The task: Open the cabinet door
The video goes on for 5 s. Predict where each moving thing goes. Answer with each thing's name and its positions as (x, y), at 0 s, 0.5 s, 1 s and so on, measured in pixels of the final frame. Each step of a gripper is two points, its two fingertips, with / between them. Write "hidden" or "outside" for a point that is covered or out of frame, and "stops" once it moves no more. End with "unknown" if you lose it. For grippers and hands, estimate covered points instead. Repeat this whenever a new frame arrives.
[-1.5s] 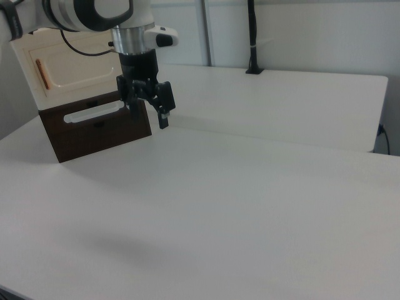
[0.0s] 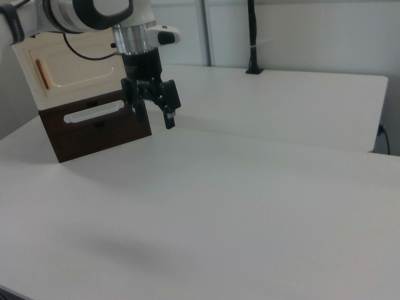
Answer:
gripper: (171, 128)/(145, 123) (169, 127)/(143, 123) (169, 127)/(143, 123) (169, 127)/(143, 123) (170, 126)/(144, 122) (170, 125)/(144, 123) (137, 116)/(111, 113) (90, 100)/(65, 99) (55, 88)/(35, 89) (50, 77)/(33, 78) (54, 72)/(41, 73)

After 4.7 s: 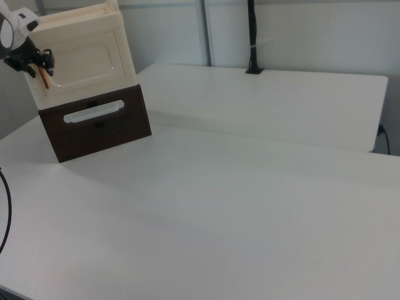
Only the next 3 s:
cream cabinet door with orange handle: (79, 63) (79, 63) (80, 64) (81, 66) (96, 66) (115, 67) (124, 67)
gripper: (52, 74)/(36, 75) (48, 72)/(39, 73) (44, 72)/(39, 73) (46, 77)/(42, 77) (82, 89)/(70, 89) (137, 105)/(114, 101) (155, 115)/(130, 110)

